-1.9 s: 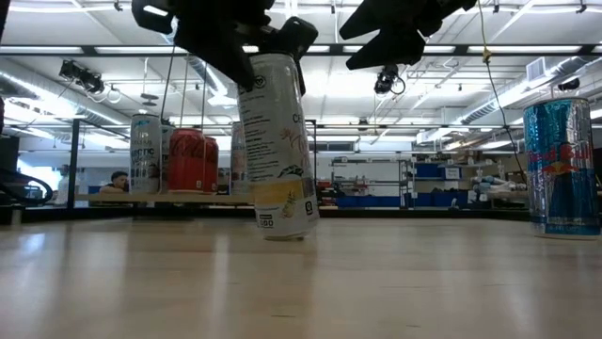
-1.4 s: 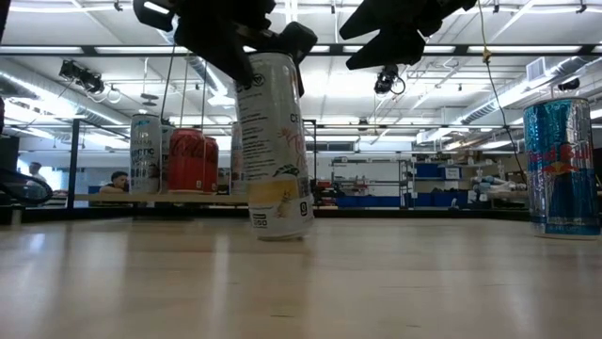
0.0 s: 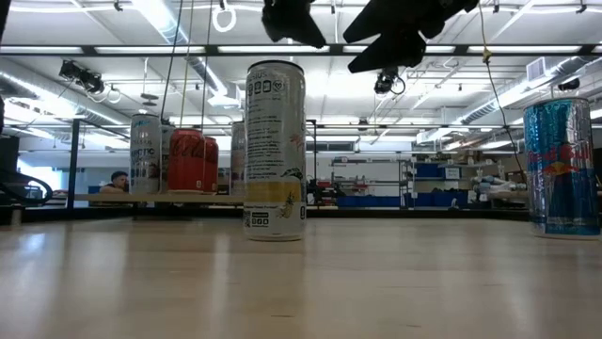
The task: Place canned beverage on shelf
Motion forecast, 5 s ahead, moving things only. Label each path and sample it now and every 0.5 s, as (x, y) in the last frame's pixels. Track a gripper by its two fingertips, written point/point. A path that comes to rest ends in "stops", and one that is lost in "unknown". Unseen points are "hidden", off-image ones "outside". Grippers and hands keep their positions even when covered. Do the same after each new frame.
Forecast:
white Celsius Tropical Vibe can: (275, 151) (274, 151) (270, 152) (266, 152) (263, 152) (269, 157) (268, 160) (268, 163) (268, 164) stops
robot's left gripper: (323, 42)/outside (311, 54)/(301, 0) (303, 74)/(300, 31) (273, 84)/(262, 40) (282, 71)/(273, 19) (293, 96)/(299, 69) (267, 112)/(271, 104) (244, 128)/(249, 129) (239, 116)/(240, 111) (253, 104)/(256, 98) (275, 94)/(276, 89)

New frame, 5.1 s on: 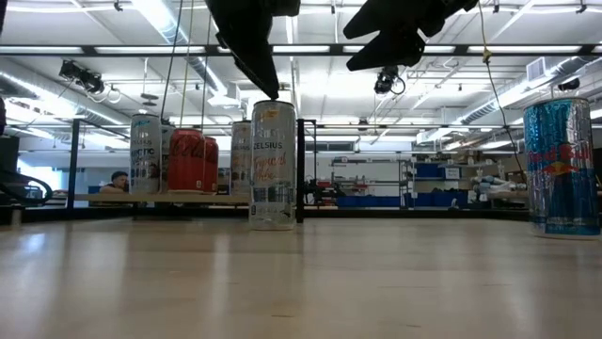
white Celsius Tropical Vibe can: (273, 165) (273, 165) (277, 166) (277, 166) (277, 166) (277, 166) (277, 166) (279, 166) (256, 147) (233, 129) (233, 137)
robot's left gripper: (276, 97)/(277, 90) (279, 102)/(280, 89) (282, 115)/(283, 104) (287, 109)/(288, 97) (291, 95)/(294, 80) (281, 117)/(285, 105) (282, 129)/(285, 118) (285, 131)/(287, 122) (274, 122)/(277, 111) (235, 102)/(243, 91) (231, 113)/(241, 106)

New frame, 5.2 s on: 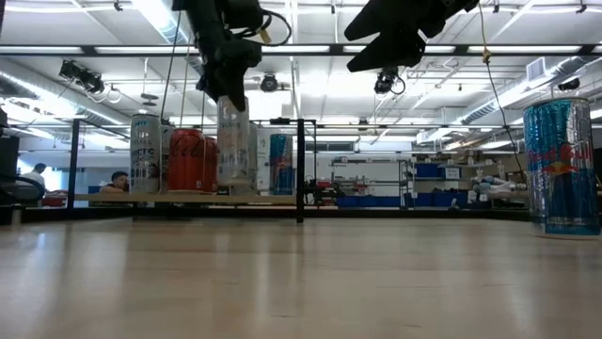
white Celsius Tropical Vibe can: (233, 139) (240, 150) (233, 151) stops
robot's left gripper: (232, 116)/(242, 109) (239, 126)/(248, 121) (233, 128)/(243, 123) (235, 128)/(246, 122) (239, 124)/(250, 118) (244, 73)/(255, 59) (244, 43)/(242, 16) outside outside stops
robot's right gripper: (346, 39)/(349, 72) (346, 39)/(349, 72) (347, 40)/(350, 72) (347, 40)/(350, 72) (347, 40)/(350, 72) (347, 39)/(350, 72) (417, 1)/(414, 48) (531, 42)/(525, 77) (571, 83)/(563, 109) (572, 126)/(559, 135) (560, 131)/(555, 140)

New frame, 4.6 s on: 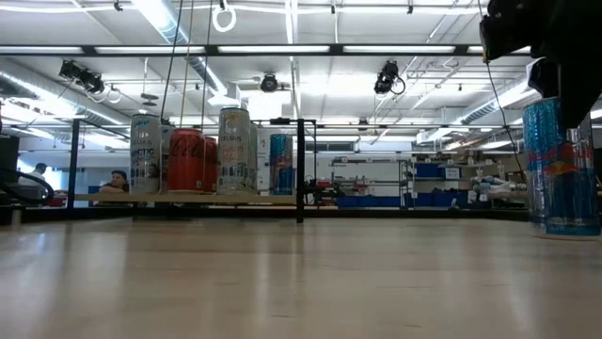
blue and silver Red Bull can: (562, 168) (516, 147) (350, 64) (292, 64) (289, 92) (289, 98) (287, 101) (284, 110) (283, 124) (279, 138) (278, 145)
robot's left gripper: outside outside (210, 9)/outside outside outside stops
robot's right gripper: (572, 129)/(559, 139) (539, 127)/(537, 136) (357, 32)/(366, 53) (292, 42)/(303, 54) (290, 76)/(300, 83) (292, 82)/(299, 88) (291, 87)/(299, 95) (290, 89)/(297, 97) (285, 107)/(291, 113) (283, 117)/(289, 120) (283, 127)/(289, 130)

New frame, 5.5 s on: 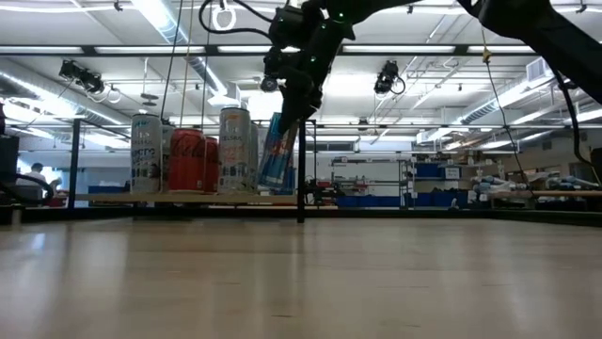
robot's right gripper: (283, 133)/(289, 136) (285, 137)/(291, 139) (285, 138)/(292, 139) (281, 136)/(287, 137) (274, 133)/(280, 135) (270, 108)/(277, 111) (284, 105)/(290, 108) (289, 115)/(291, 116) (288, 123)/(290, 123) (285, 121)/(287, 122) (283, 119)/(284, 121)

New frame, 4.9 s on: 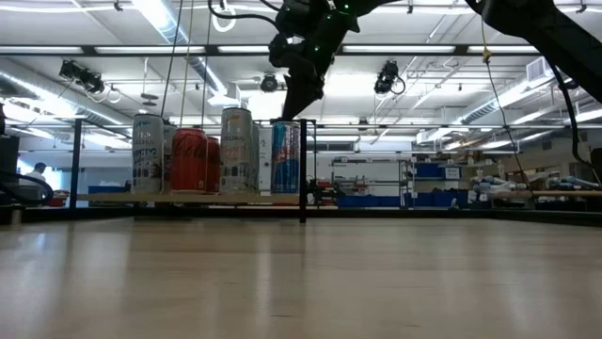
robot's left gripper: outside outside outside outside (164, 0)/outside (153, 23)/outside (156, 82)/(121, 57) (148, 133)/(108, 118) (147, 137)/(105, 121) (143, 145)/(107, 119) (143, 143)/(108, 116)
robot's right gripper: (283, 120)/(285, 121) (280, 126)/(282, 128) (277, 125)/(279, 126) (283, 110)/(285, 111) (314, 11)/(315, 16) outside (400, 30)/(399, 36) (422, 87)/(418, 92) (441, 126)/(436, 129) (447, 144)/(442, 146) (446, 132)/(441, 135)

